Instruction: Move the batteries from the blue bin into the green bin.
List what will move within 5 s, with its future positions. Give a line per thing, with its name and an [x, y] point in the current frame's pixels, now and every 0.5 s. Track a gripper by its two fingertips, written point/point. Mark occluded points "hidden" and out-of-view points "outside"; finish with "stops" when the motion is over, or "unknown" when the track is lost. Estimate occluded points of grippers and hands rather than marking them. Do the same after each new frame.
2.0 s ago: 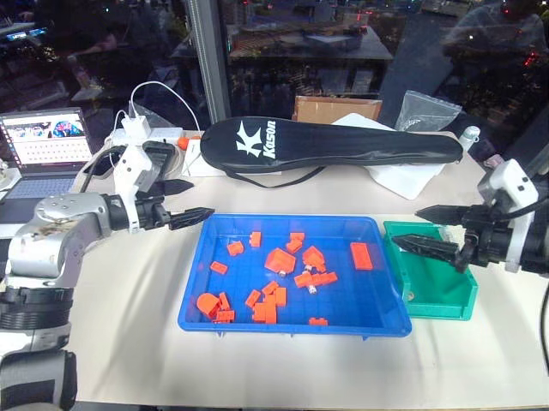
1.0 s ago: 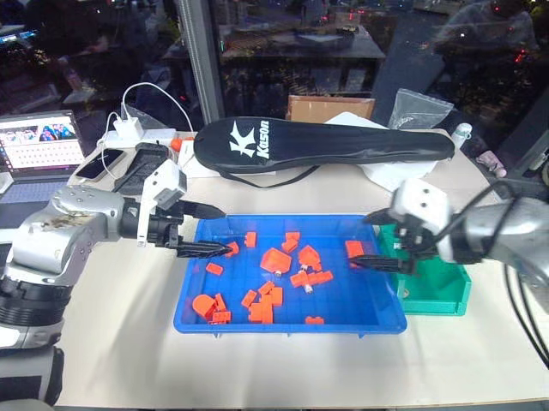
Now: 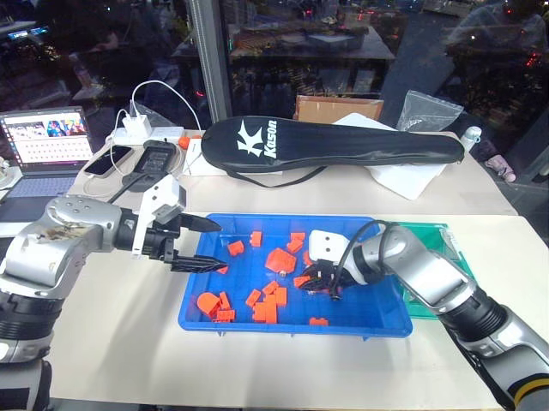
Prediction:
silver battery: [310, 283] [310, 283] [309, 283] [309, 283] [306, 281] [315, 277] [394, 260] [414, 277] stops
red stepped block: [315, 281] [318, 302] stops
left gripper: [222, 229]/[228, 265] [223, 229]/[229, 265] [224, 227]/[229, 264] [220, 224]/[226, 261] [220, 225]/[226, 262] [226, 227]/[231, 264] [240, 224]/[242, 261] [249, 224]/[249, 260] [244, 231]/[247, 268] [243, 238]/[248, 274] [246, 236]/[253, 272]
right gripper: [304, 272]/[298, 287] [335, 226]/[331, 236] [311, 262]/[307, 289] [306, 261]/[283, 276] [304, 252]/[293, 283] [312, 271]/[313, 280] [389, 255]/[387, 261] [446, 214]/[419, 253] [351, 226]/[327, 251] [325, 240]/[306, 262] [323, 244]/[311, 259]

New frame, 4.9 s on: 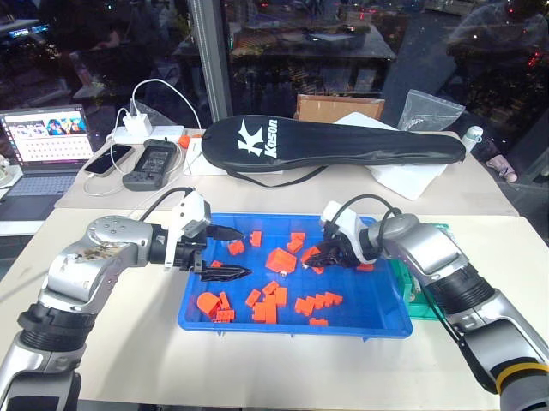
silver battery: [309, 261] [309, 261] [309, 261] [312, 257] [313, 259] [315, 259] [449, 223] [415, 259] hidden hidden [411, 263]
red angular block: [313, 259] [350, 240] hidden hidden hidden hidden [359, 237] [357, 236] hidden hidden hidden
left gripper: [245, 236]/[252, 272] [247, 235]/[254, 271] [249, 238]/[254, 274] [243, 236]/[248, 272] [242, 235]/[248, 271] [243, 235]/[248, 272] [256, 223]/[261, 260] [245, 225]/[250, 261] [227, 231]/[232, 267] [209, 237]/[215, 274] [205, 238]/[213, 274]
right gripper: [316, 247]/[304, 263] [352, 230]/[341, 245] [317, 229]/[303, 256] [304, 241]/[291, 266] [311, 246]/[301, 268] [318, 255]/[314, 263] [451, 222]/[445, 229] [447, 230]/[429, 247] [366, 233]/[352, 253] [285, 235]/[276, 258] [279, 246]/[267, 268]

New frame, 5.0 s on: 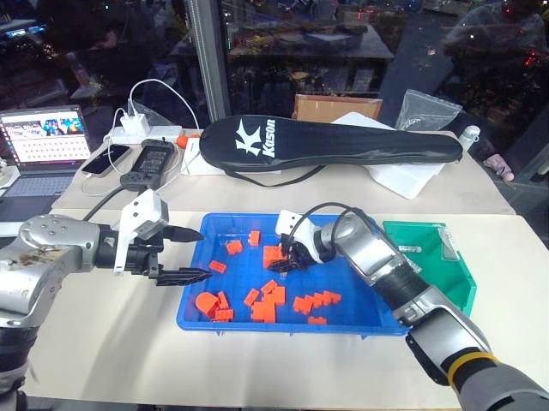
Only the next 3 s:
silver battery: [285, 265] [287, 265] [284, 265] [286, 264] [292, 260] [393, 221] [410, 261]
large red block: [275, 257] [309, 235] [341, 247] hidden hidden [346, 250] [341, 248]
left gripper: [205, 238]/[213, 274] [214, 229]/[220, 267] [220, 229]/[226, 265] [219, 232]/[225, 268] [219, 231]/[225, 268] [237, 219]/[242, 255] [246, 212]/[254, 246]
right gripper: [279, 246]/[267, 268] [313, 227]/[299, 244] [317, 220]/[300, 247] [296, 240]/[282, 266] [294, 251]/[281, 271] [394, 210]/[380, 233] [434, 237]/[412, 265]

